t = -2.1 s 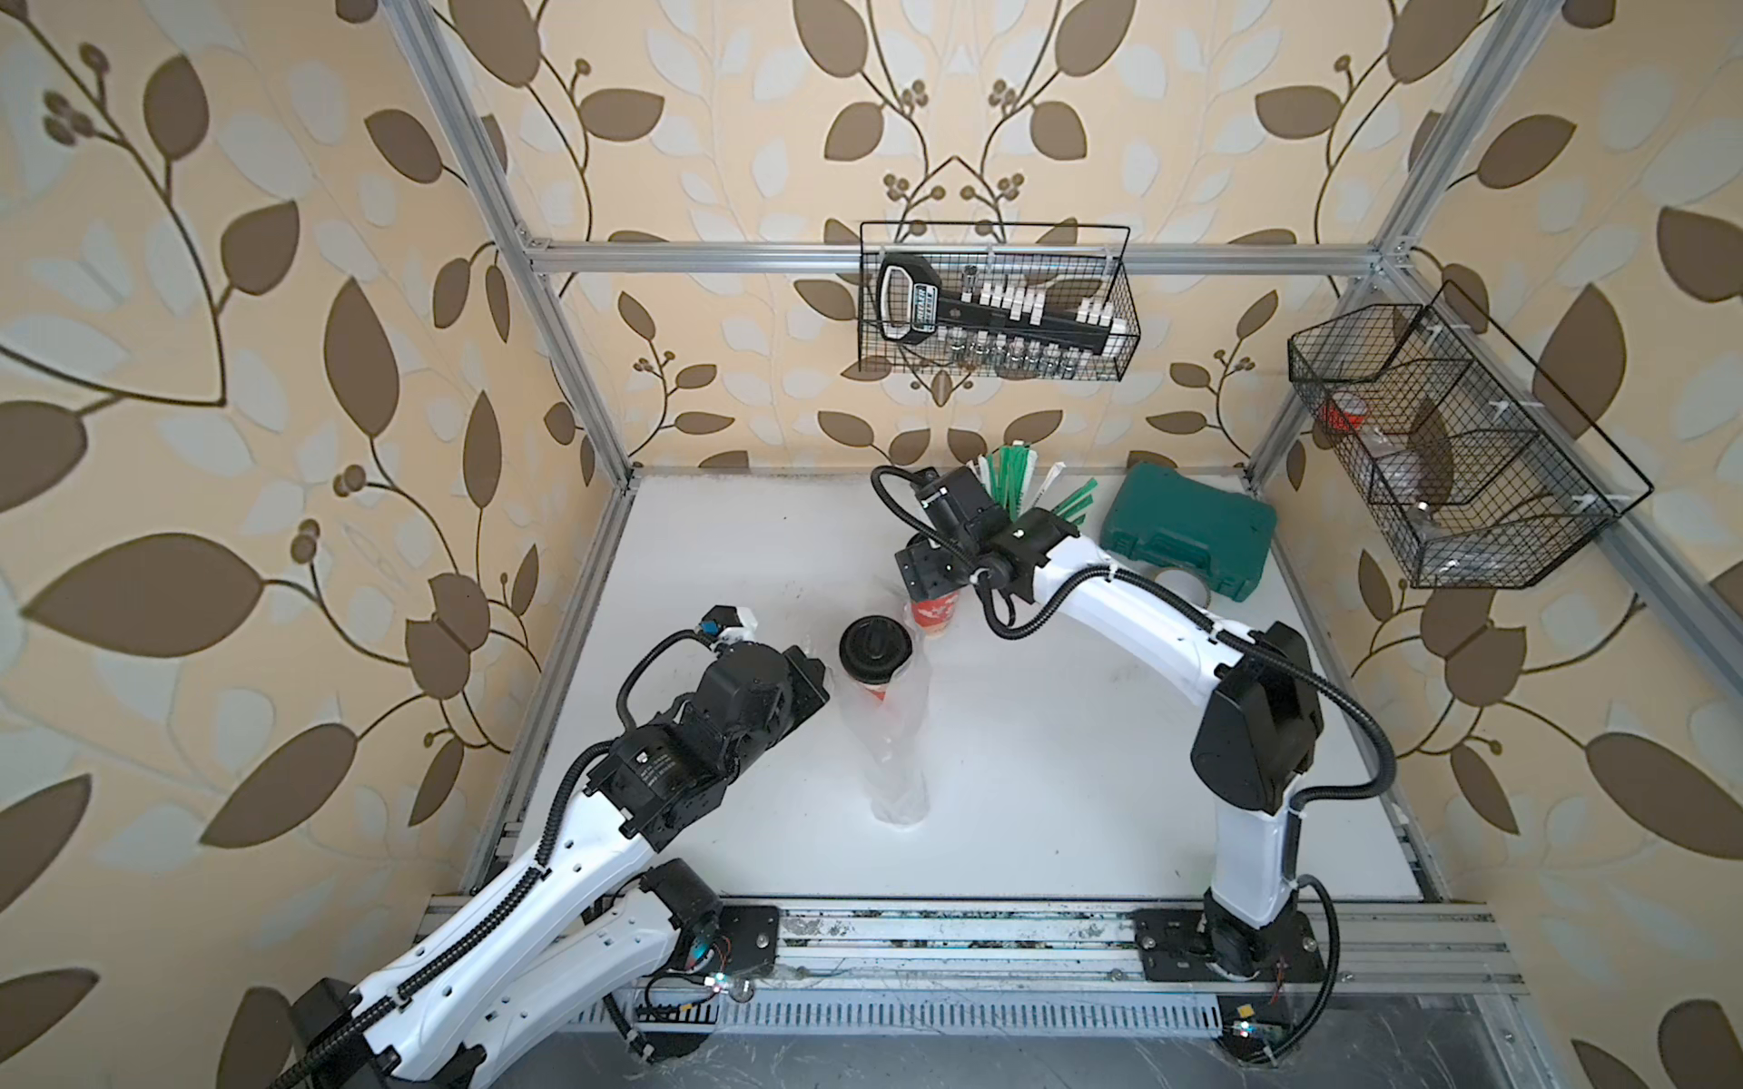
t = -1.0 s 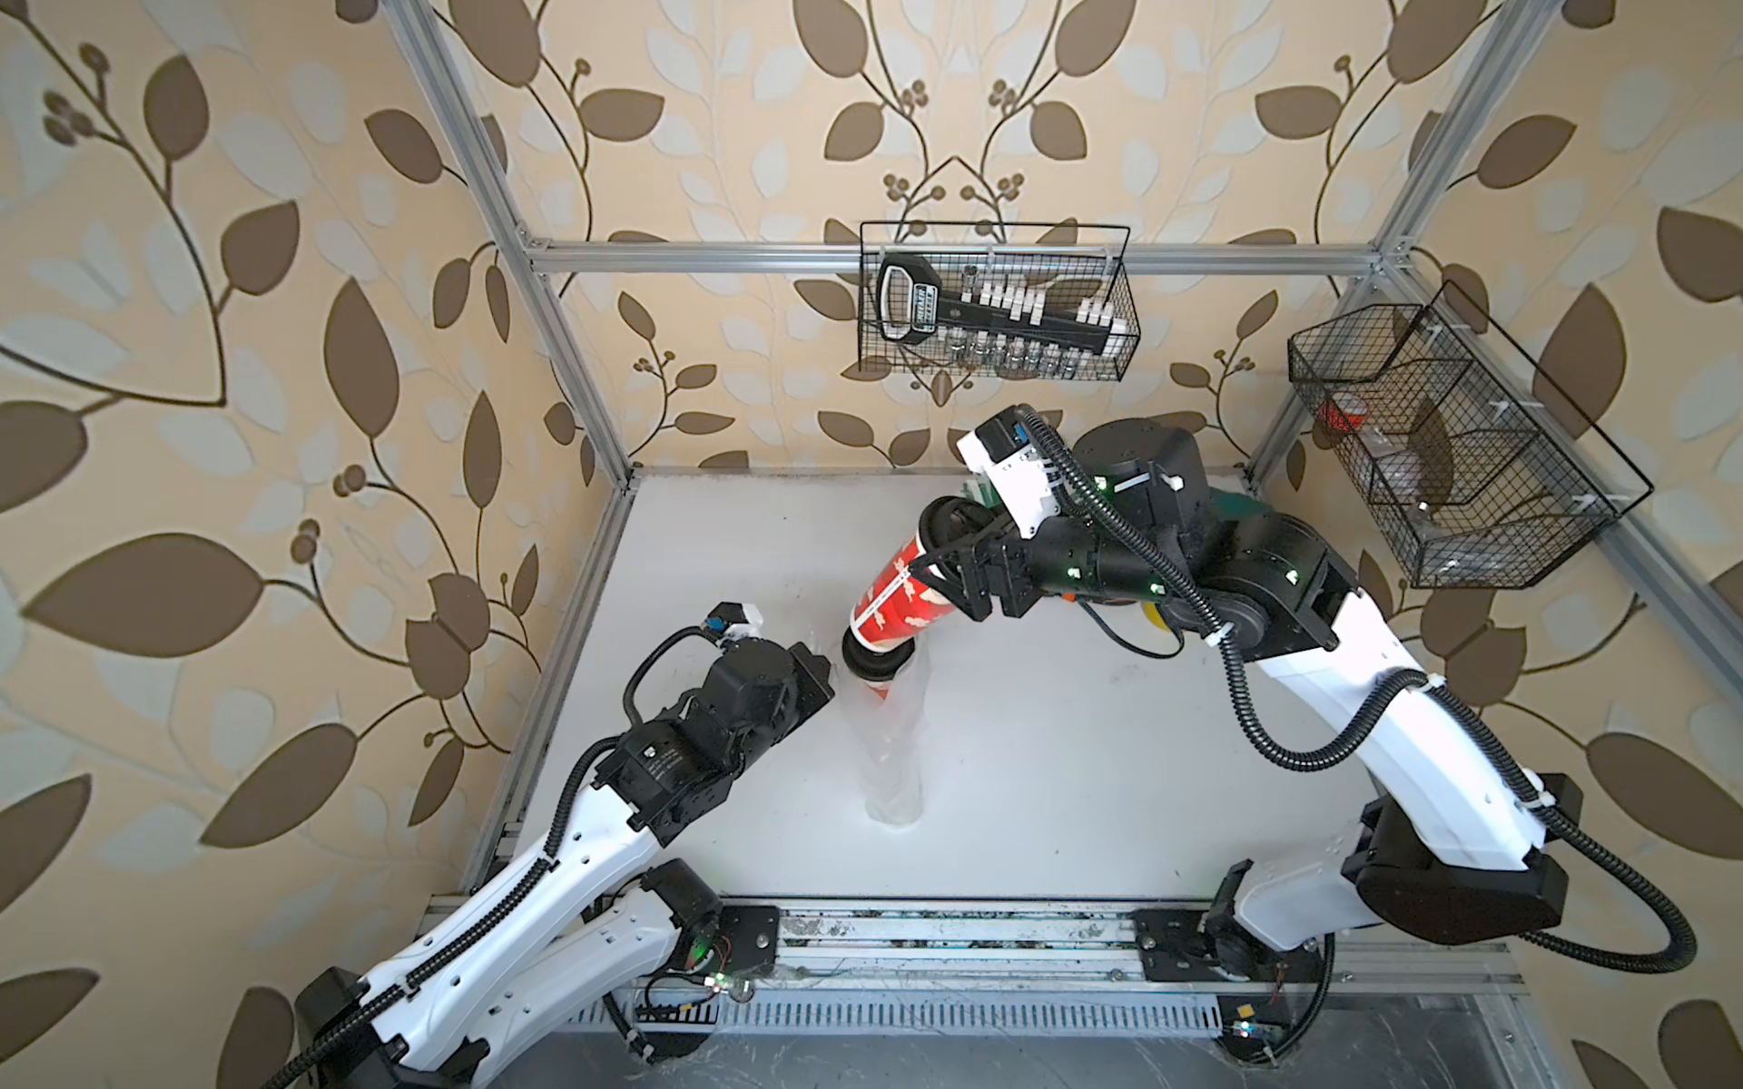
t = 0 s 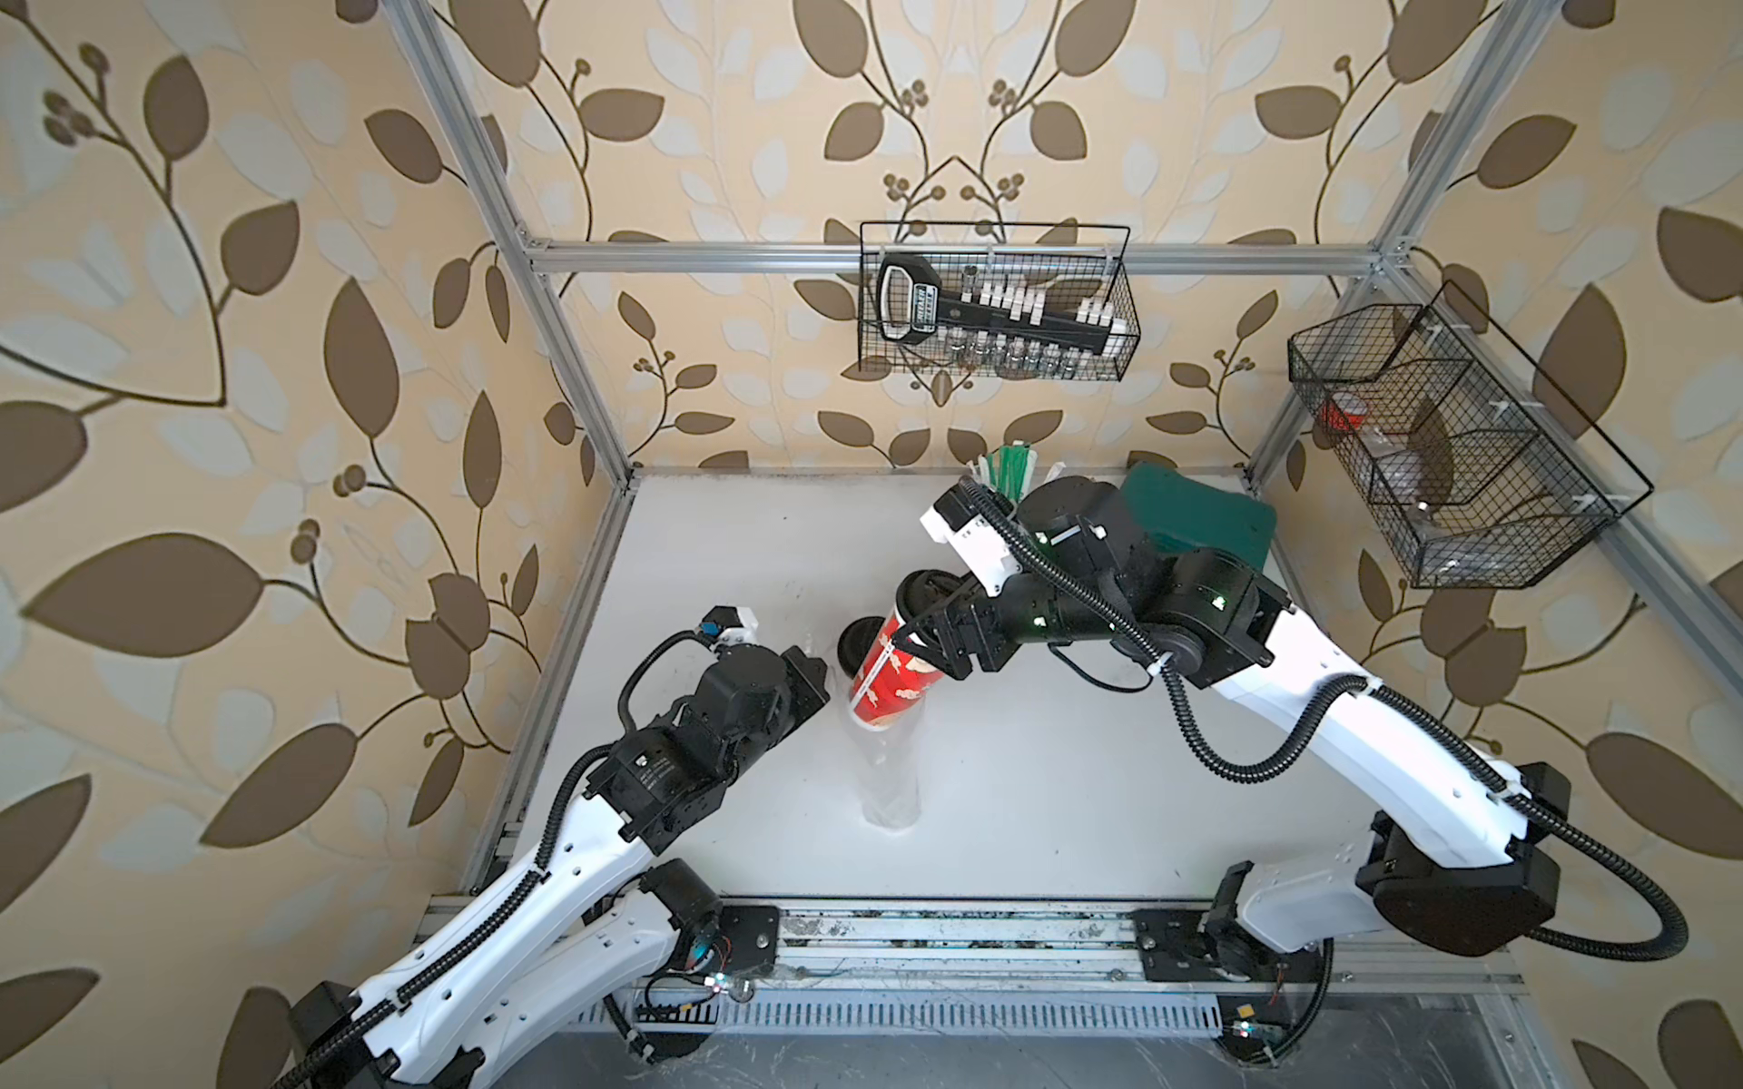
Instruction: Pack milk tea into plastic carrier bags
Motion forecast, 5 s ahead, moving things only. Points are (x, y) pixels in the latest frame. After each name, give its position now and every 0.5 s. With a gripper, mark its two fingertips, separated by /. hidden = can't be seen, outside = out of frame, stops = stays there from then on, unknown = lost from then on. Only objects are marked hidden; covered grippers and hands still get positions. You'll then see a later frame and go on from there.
red milk tea cup with black lid: (904, 648) (898, 658) (900, 673) (897, 692) (899, 717) (899, 734) (896, 742) stops
robot's right gripper: (897, 638)/(940, 601) (885, 649)/(928, 613) (888, 664)/(932, 627) (873, 688)/(918, 643) (873, 708)/(918, 660) (876, 738)/(917, 691) (871, 743)/(909, 696) (875, 754)/(909, 705) (878, 765)/(907, 712) (876, 780)/(909, 714) (868, 768)/(903, 701)

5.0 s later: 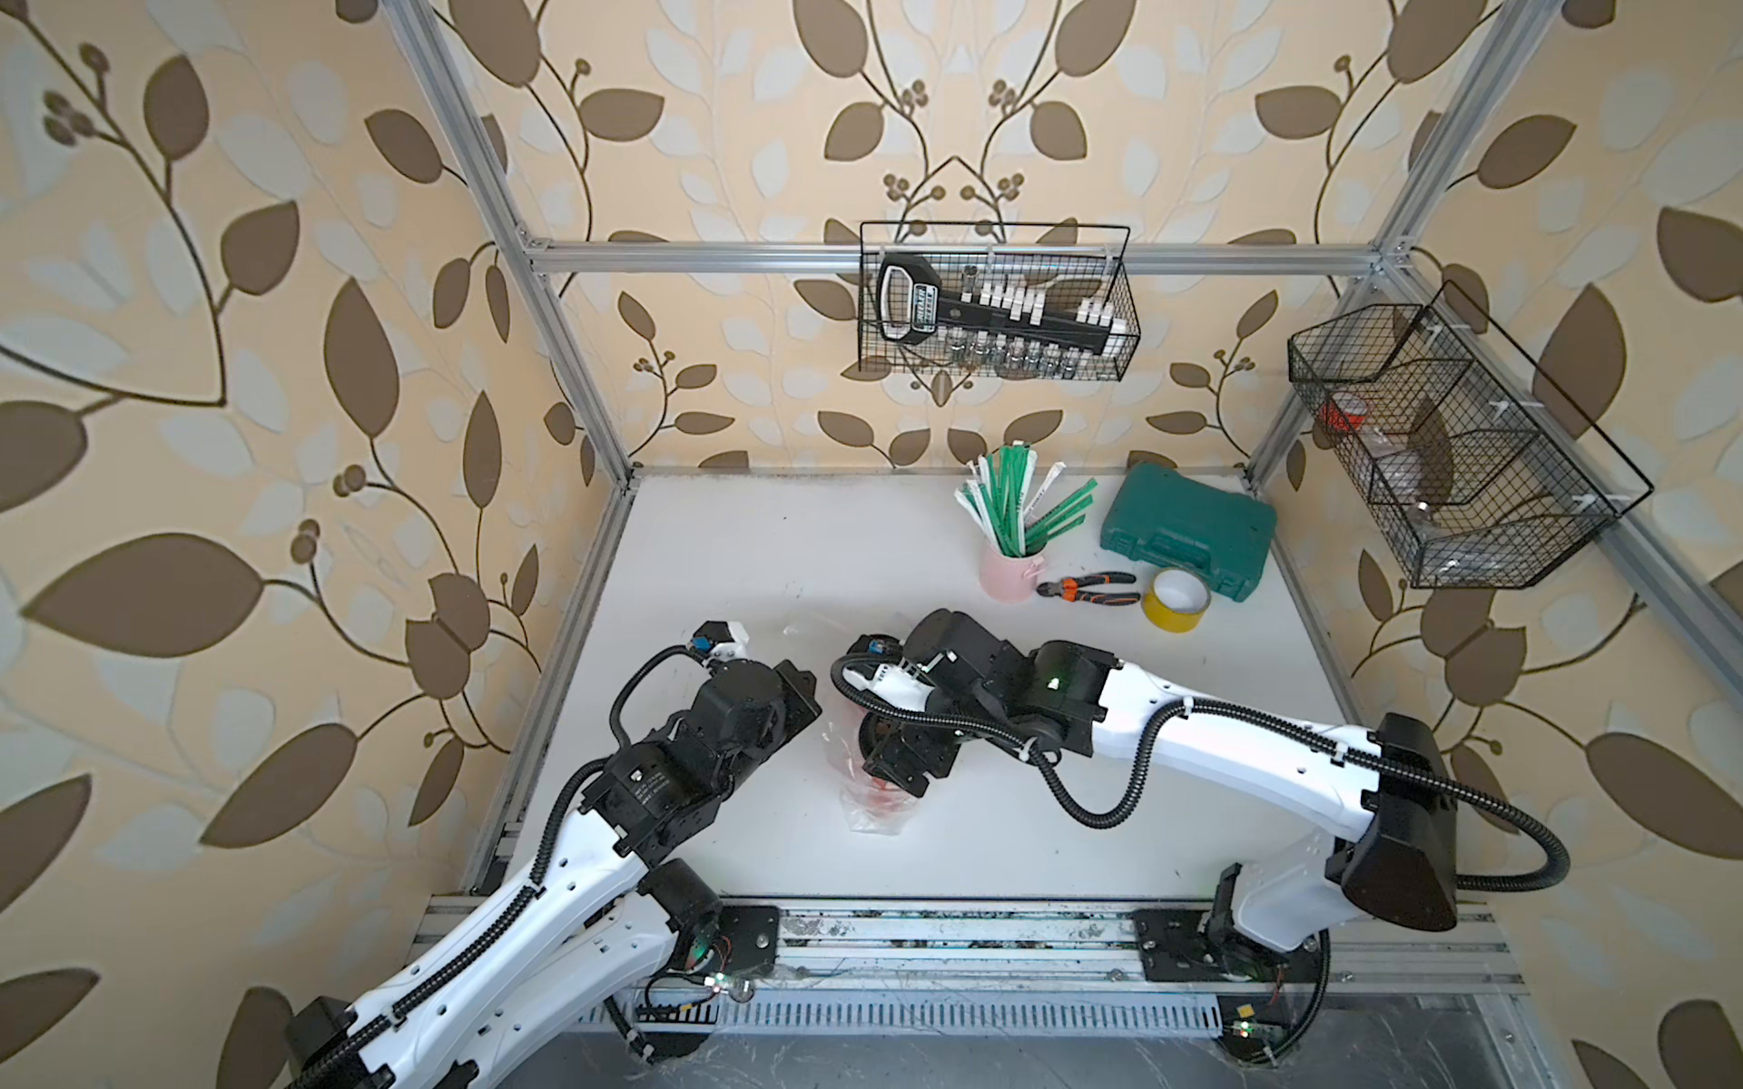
red milk tea cup with black lid: (890, 754) (896, 754) (893, 754) (893, 738) (915, 732) (940, 719) (948, 721) (940, 716) (945, 721) stops
red milk tea cup with black lid: (877, 683) (877, 683) (877, 683) (869, 672) (890, 670) (918, 664) stops
clear plastic carrier bag: (877, 732) (880, 730) (880, 730) (880, 716) (901, 711) (926, 700) stops
robot's left gripper: (810, 678)/(811, 677) (808, 679)/(810, 678) (807, 679)/(808, 678) (810, 661)/(811, 660) (827, 658)/(829, 657) (855, 662)/(857, 661) (864, 660)/(865, 659) (878, 643)/(880, 642) (872, 662)/(874, 661) (867, 666)/(872, 664) (851, 674)/(880, 661)
robot's right gripper: (868, 768)/(903, 701) (917, 668)/(971, 625) (941, 702)/(958, 692) (943, 667)/(944, 666) (961, 651)/(963, 650) (980, 630)/(982, 629) (996, 646)/(998, 645) (992, 642)/(994, 641) (988, 643)/(990, 642) (983, 661)/(985, 660) (982, 664)/(984, 663)

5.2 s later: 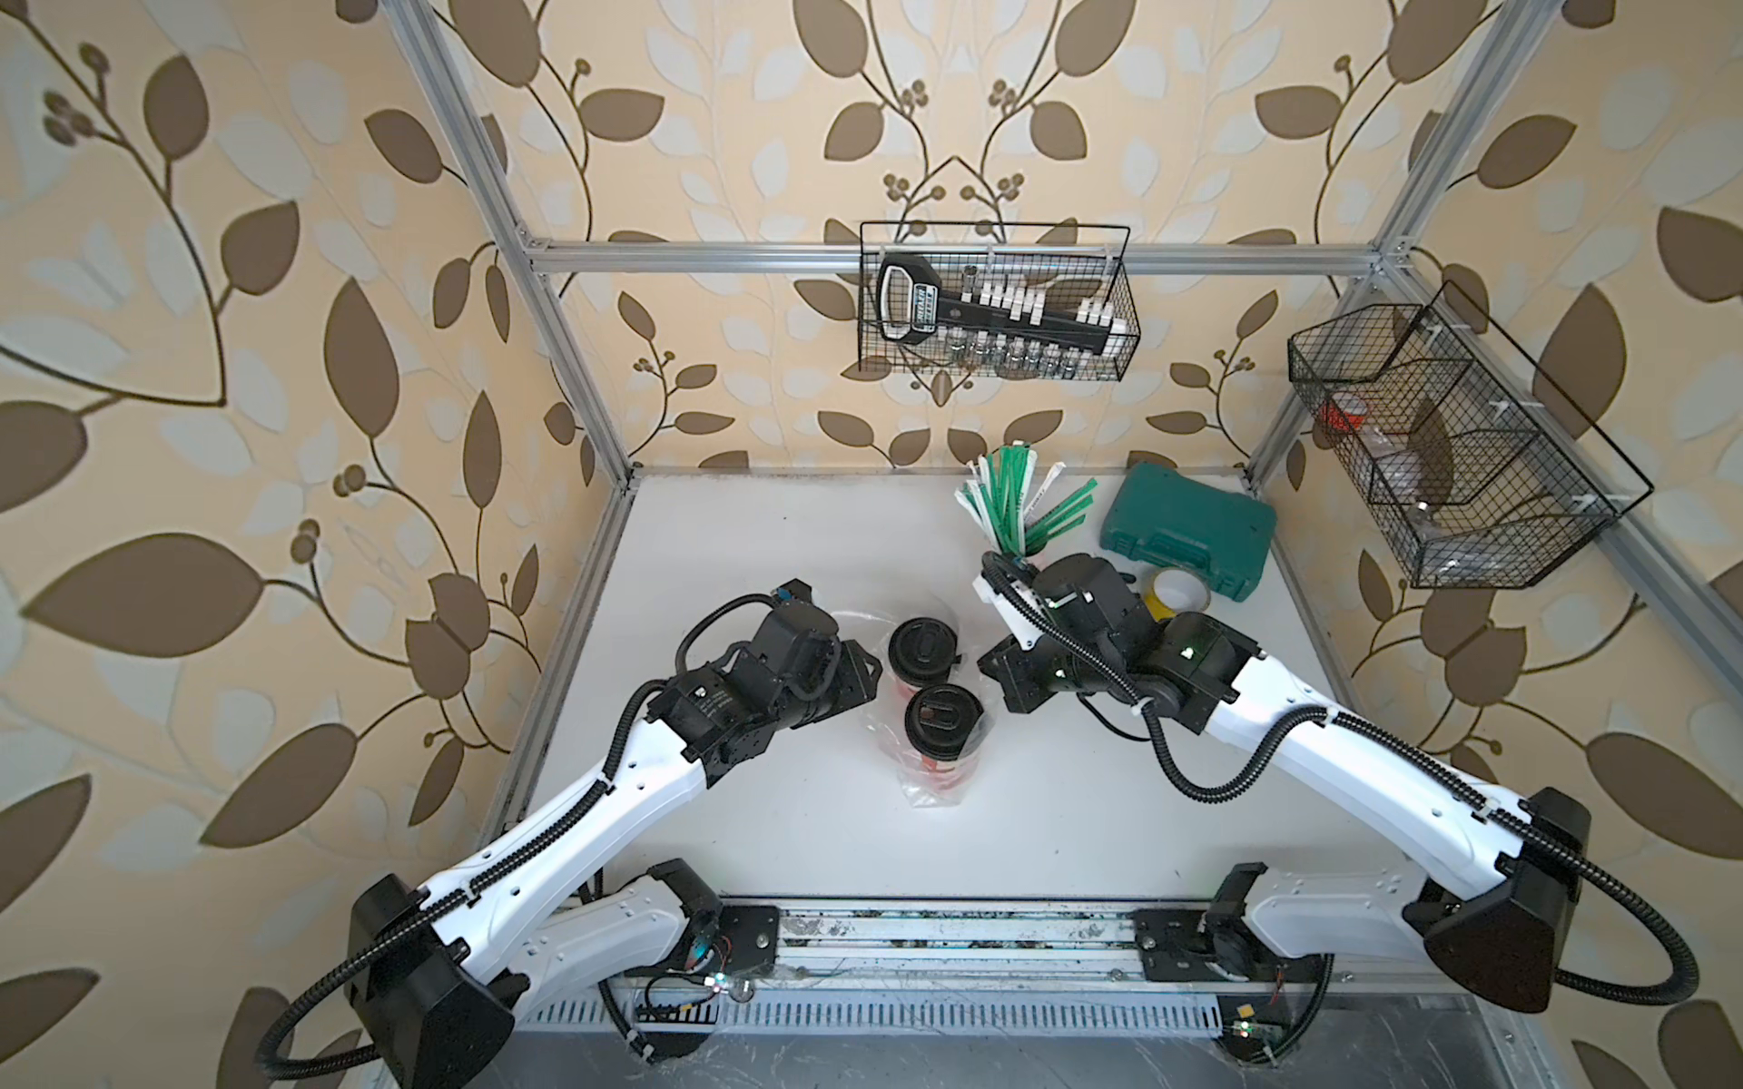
robot's right gripper: (980, 666)/(982, 665) (965, 665)/(989, 649) (1028, 545)/(1062, 536) (1006, 557)/(1038, 545) (1003, 548)/(1017, 542) (1008, 531)/(1015, 529) (1022, 522)/(1026, 521) (1023, 501)/(1028, 499) (1028, 502)/(1032, 501) (1039, 485)/(1041, 484) (1064, 454)/(1066, 453)

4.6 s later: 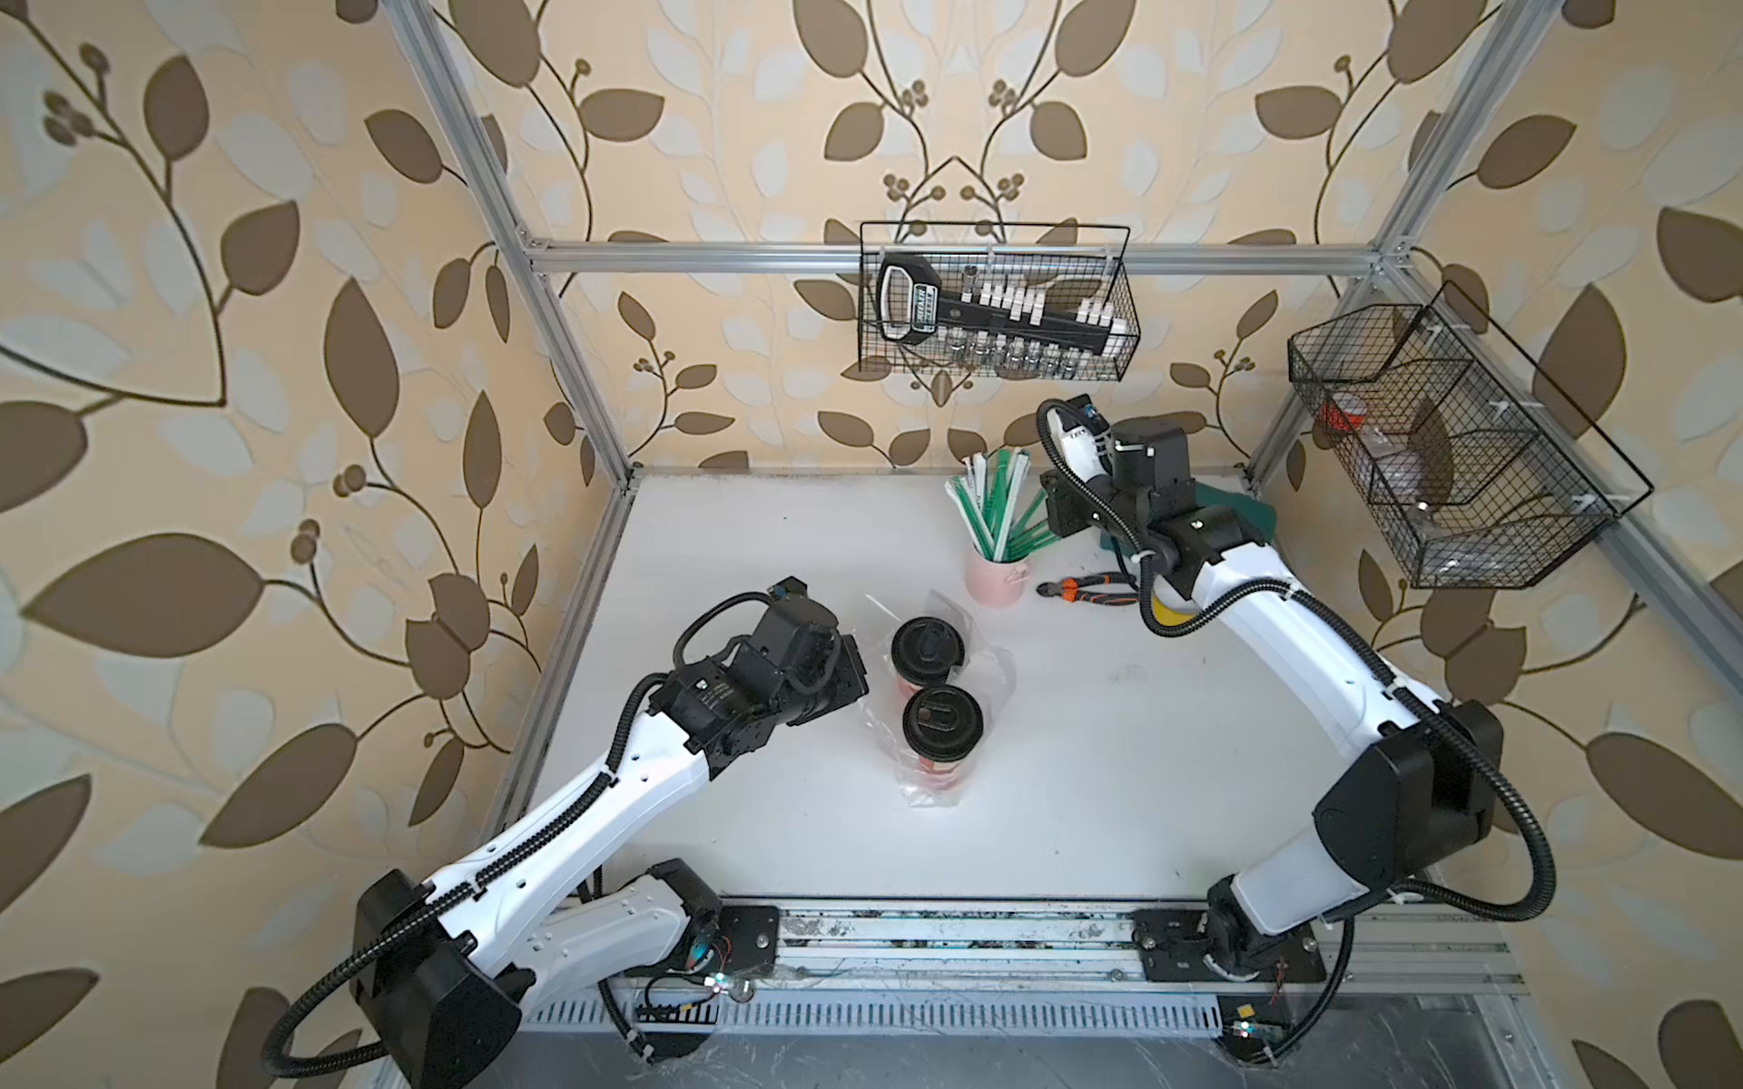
red milk tea cup with black lid: (940, 735) (940, 735) (937, 736) (934, 738) (933, 738) (920, 737) (906, 735) (908, 734) (919, 730) (915, 730) (905, 726)
clear plastic carrier bag: (940, 702) (940, 702) (936, 703) (931, 705) (930, 705) (920, 705) (909, 705) stops
green wrapped straw: (1038, 504) (1046, 490) (1007, 534) (937, 620) (924, 645) (913, 660) (906, 668) (908, 667) (916, 653) (901, 645) (893, 623)
robot's right gripper: (1044, 478)/(1046, 477) (1071, 453)/(1073, 452) (986, 529)/(987, 527) (934, 607)/(936, 605) (918, 627)/(919, 625) (904, 645)/(905, 643) (889, 655)/(891, 653) (893, 653)/(895, 651) (910, 641)/(912, 639) (895, 630)/(897, 628) (877, 603)/(878, 601)

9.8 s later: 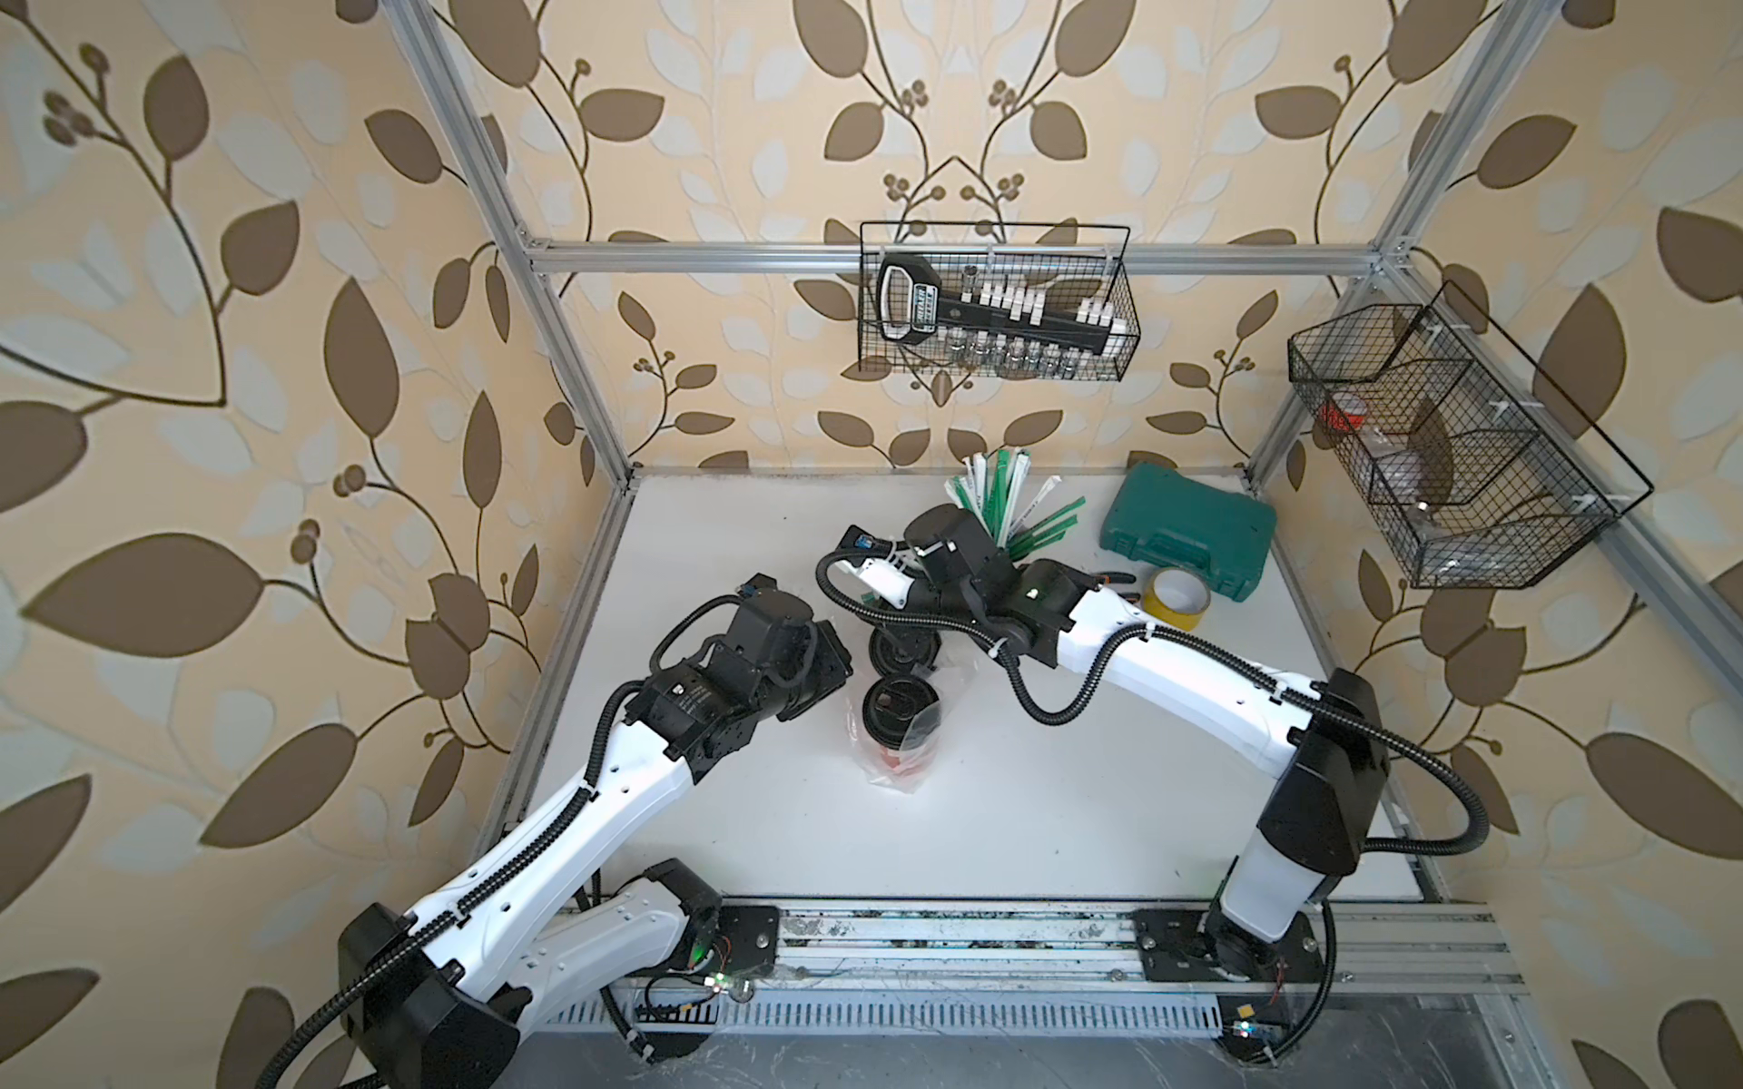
red milk tea cup with black lid: (901, 724) (900, 724) (899, 724) (901, 723) (904, 721) (901, 721) (898, 721) (897, 717) (907, 702) (921, 695) (923, 700)
robot's right gripper: (859, 614)/(874, 588) (859, 597)/(865, 586) (859, 604)/(861, 602) (915, 599)/(944, 560) (908, 653)/(939, 614) (889, 655)/(928, 604) (885, 645)/(930, 590) (882, 614)/(927, 570) (873, 598)/(920, 559) (874, 599)/(924, 560) (885, 585)/(939, 542)

